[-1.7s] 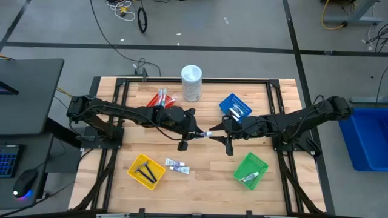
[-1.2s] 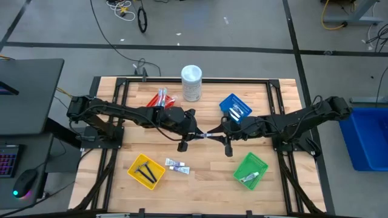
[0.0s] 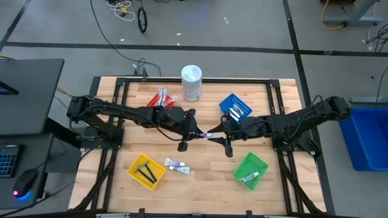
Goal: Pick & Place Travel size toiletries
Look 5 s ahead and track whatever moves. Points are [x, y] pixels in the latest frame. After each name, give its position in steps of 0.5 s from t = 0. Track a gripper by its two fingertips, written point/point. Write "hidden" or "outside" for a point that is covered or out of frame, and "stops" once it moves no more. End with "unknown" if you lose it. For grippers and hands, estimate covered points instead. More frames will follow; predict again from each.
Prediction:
small white toothpaste tube: [203, 136] [204, 136] [204, 136] [205, 136] [205, 135] [205, 135] [204, 135] [204, 135] [204, 135] [203, 137] [209, 146]
robot's left gripper: [204, 134]/[204, 137] [204, 134]/[204, 137] [206, 133]/[205, 136] [207, 133]/[206, 136] [207, 133]/[206, 136] [206, 133]/[205, 136] [205, 133]/[204, 136] [205, 133]/[204, 136] [205, 133]/[204, 136] [204, 125]/[203, 135] [200, 119]/[199, 129]
robot's right gripper: [208, 140]/[208, 133] [210, 136]/[210, 133] [211, 139]/[210, 132] [211, 140]/[210, 134] [211, 139]/[210, 135] [210, 139]/[210, 132] [210, 139]/[210, 133] [210, 137]/[210, 134] [210, 137]/[210, 134] [211, 137]/[211, 134] [216, 141]/[216, 138]

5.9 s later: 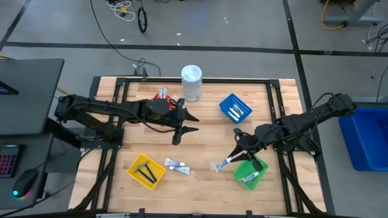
small white toothpaste tube: [222, 164] [235, 167] [244, 170] [249, 171] [244, 171] stops
robot's left gripper: [199, 121]/[199, 129] [199, 121]/[199, 129] [199, 121]/[199, 129] [199, 121]/[199, 129] [199, 121]/[199, 128] [199, 121]/[199, 128] [197, 120]/[197, 128] [191, 126]/[190, 133] [185, 140]/[183, 147] [180, 146]/[178, 152] [177, 147]/[175, 154]
robot's right gripper: [230, 161]/[229, 158] [248, 167]/[246, 164] [253, 167]/[251, 165] [253, 169]/[251, 166] [255, 172]/[251, 165] [248, 173]/[244, 164] [240, 170]/[237, 164] [227, 150]/[227, 148] [226, 146]/[225, 144] stops

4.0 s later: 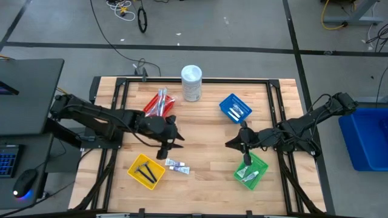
robot's left gripper: [185, 140]/[183, 147] [180, 146]/[178, 152] [177, 147]/[175, 154] [177, 151]/[176, 158] [178, 156]/[177, 162] [177, 158]/[176, 164] [177, 159]/[175, 166] [177, 160]/[175, 167] [176, 161]/[175, 167] [180, 161]/[178, 165] [180, 161]/[179, 165]

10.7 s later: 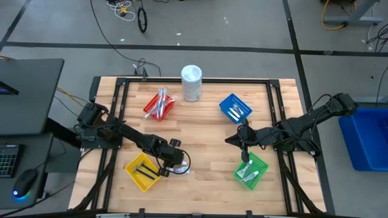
small white toothpaste tube: [178, 162] [187, 159] [199, 154] [208, 147] [213, 140] [215, 139] [215, 136] stops
robot's left gripper: [178, 161]/[177, 164] [188, 158]/[187, 162] [198, 153]/[197, 156] [207, 146]/[206, 149] [215, 139]/[214, 143] [215, 138]/[214, 141] [215, 134]/[214, 138] stops
robot's right gripper: [225, 141]/[225, 140] [225, 141]/[225, 140] [225, 141]/[225, 140] [224, 141]/[224, 140] [223, 140]/[223, 139] [226, 139]/[226, 133] [226, 140]/[226, 130] [224, 137]/[225, 127] [220, 137]/[220, 126] [220, 136]/[220, 131] [220, 135]/[220, 132]

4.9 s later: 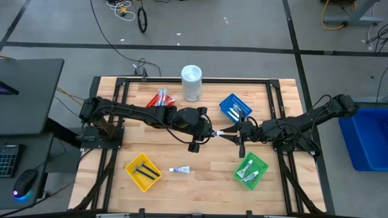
small white toothpaste tube: [215, 134] [214, 134] [214, 136] [214, 138] [214, 141] [218, 147] [232, 155] [243, 164] [246, 166] [246, 171] [247, 173]
robot's right gripper: [220, 135]/[220, 132] [220, 135]/[220, 132] [220, 135]/[220, 132] [220, 137]/[220, 133] [221, 141]/[221, 138] [225, 146]/[224, 143] [239, 151]/[238, 148] [249, 162]/[247, 159] [252, 162]/[250, 159] [253, 168]/[251, 165] [252, 170]/[250, 168]

